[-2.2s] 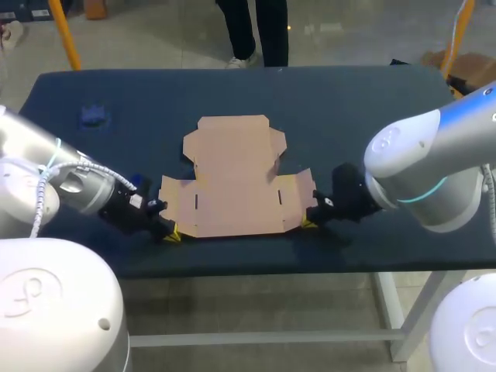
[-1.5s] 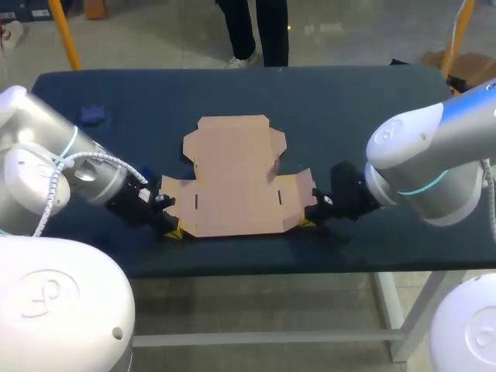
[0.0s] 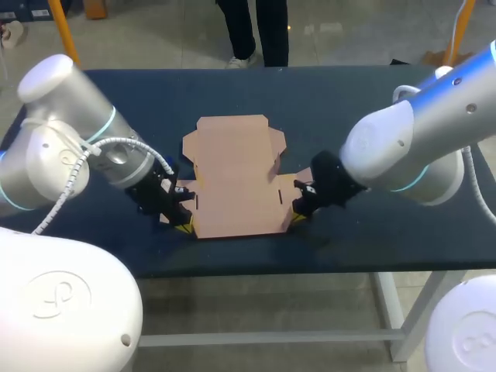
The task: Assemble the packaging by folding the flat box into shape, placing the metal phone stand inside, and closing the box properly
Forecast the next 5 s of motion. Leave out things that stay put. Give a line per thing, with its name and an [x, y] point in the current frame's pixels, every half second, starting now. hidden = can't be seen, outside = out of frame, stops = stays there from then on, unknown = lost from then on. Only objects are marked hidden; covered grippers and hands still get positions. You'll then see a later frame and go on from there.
robot's left gripper: [186, 225] [193, 226] [196, 227] [198, 227] [202, 228] [205, 229] [206, 231] [208, 234] [208, 233] [205, 219] [195, 205]
robot's right gripper: [296, 216] [292, 217] [291, 218] [289, 218] [288, 218] [286, 220] [284, 222] [281, 226] [280, 227] [289, 216] [306, 199]

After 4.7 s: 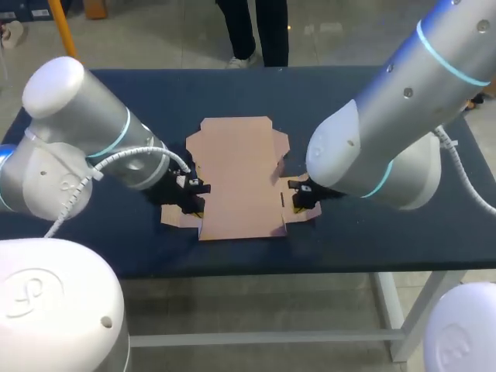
robot's left gripper: [200, 212] [194, 200] [181, 177] [176, 158] [178, 155] [168, 140] [161, 131] [159, 126] [158, 124] [155, 124] [153, 126]
robot's right gripper: [297, 209] [311, 192] [325, 169] [329, 148] [329, 146] [321, 144] [310, 143] [302, 139] [294, 138] [286, 140] [280, 141]

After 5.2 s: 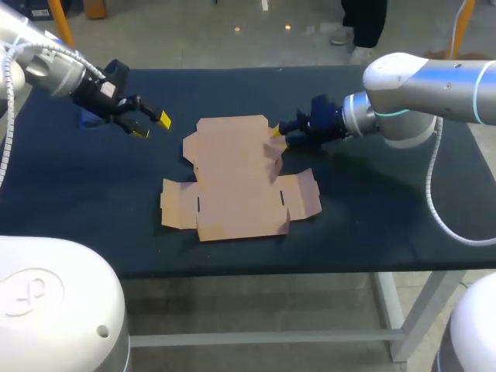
brown cardboard box: [239, 182] [239, 180] [239, 178] [243, 175] [243, 167] [238, 158] [231, 150] [228, 146] [226, 142] [225, 140] [224, 137]
robot's left gripper: [153, 127] [154, 130] [157, 125] [155, 129] [154, 124] [173, 116] [179, 115] [188, 110] [196, 109] [199, 106] [198, 105]
robot's right gripper: [279, 140] [281, 136] [282, 132] [286, 130] [290, 121] [284, 111] [279, 103] [278, 100] stops

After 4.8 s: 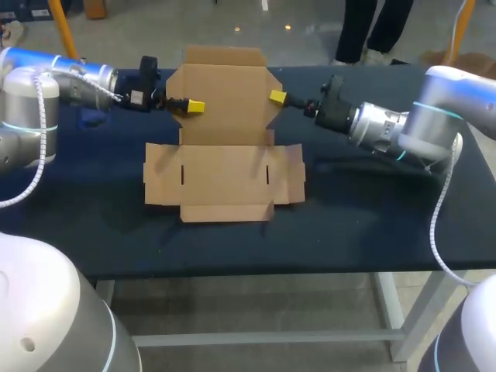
brown cardboard box: [225, 139] [223, 136] [224, 132] [231, 126] [235, 117] [236, 115] [236, 115] [240, 111] [243, 107] [247, 102] [249, 105]
robot's left gripper: [198, 105] [198, 105] [199, 102] [205, 96] [208, 87] [209, 84] [209, 84] [212, 82] [215, 78] stops
robot's right gripper: [276, 97] [276, 97] [286, 94] [310, 99] [324, 111] [328, 113] [327, 112] [343, 124] [361, 148] [368, 162] [369, 172]

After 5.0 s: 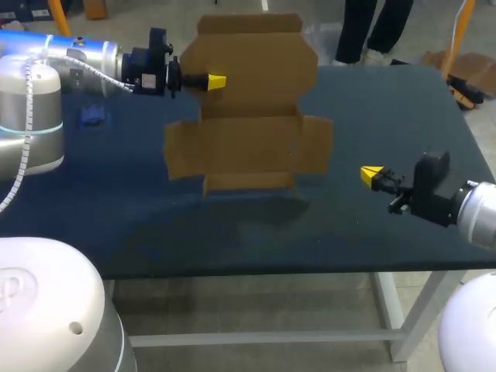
brown cardboard box: [249, 105] [249, 111] [247, 112] [249, 114] [250, 117] [249, 120] [248, 123] stops
robot's left gripper: [218, 79] [218, 88] [215, 89] [218, 91] [219, 96] [218, 100] [217, 106] [216, 111] [216, 112] stops
robot's right gripper: [369, 172] [366, 177] [361, 178] [354, 181] [343, 182] [329, 183] [321, 183] [313, 184] [305, 184] [290, 190] [274, 192]

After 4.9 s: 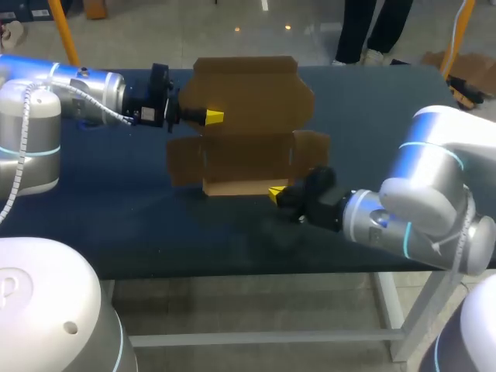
brown cardboard box: [247, 127] [247, 126] [246, 126] [246, 126] [246, 126] [246, 126] [246, 126] [247, 127] [248, 130] [250, 135] [251, 137]
robot's left gripper: [216, 115] [216, 114] [215, 113] [215, 113] [215, 113] [215, 113] [215, 113] [215, 113] [217, 117] [220, 126] [221, 131]
robot's right gripper: [277, 192] [263, 193] [253, 193] [248, 192] [246, 191] [251, 190] stops

